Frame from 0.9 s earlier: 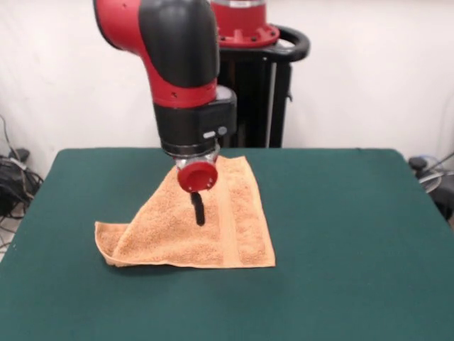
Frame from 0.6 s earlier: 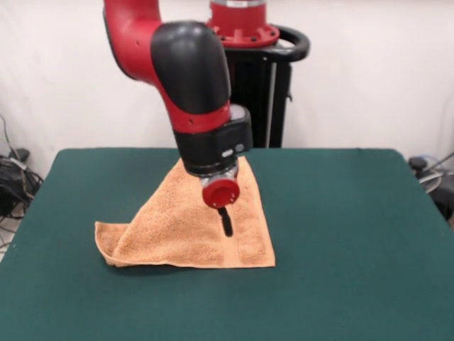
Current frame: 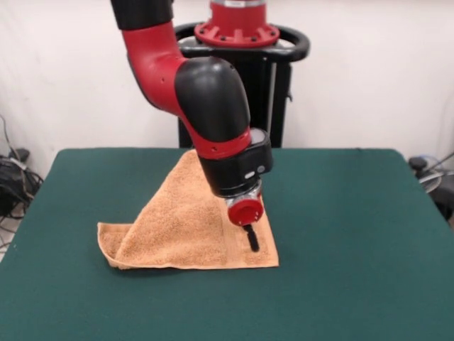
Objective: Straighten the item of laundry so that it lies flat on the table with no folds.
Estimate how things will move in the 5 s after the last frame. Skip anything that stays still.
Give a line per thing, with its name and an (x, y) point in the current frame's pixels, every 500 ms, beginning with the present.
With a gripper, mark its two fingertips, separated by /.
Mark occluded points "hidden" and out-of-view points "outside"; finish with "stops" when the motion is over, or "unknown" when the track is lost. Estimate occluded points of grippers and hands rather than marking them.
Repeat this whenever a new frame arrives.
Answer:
gripper: (257, 245)/(252, 232) (260, 244)/(254, 231) (265, 244)/(257, 231) (263, 245)/(254, 232) (261, 245)/(254, 234) (255, 239)/(255, 239) (255, 239)/(255, 239) (255, 240)/(255, 240) (255, 240)/(255, 240) (257, 241)/(257, 241) (259, 244)/(259, 244)

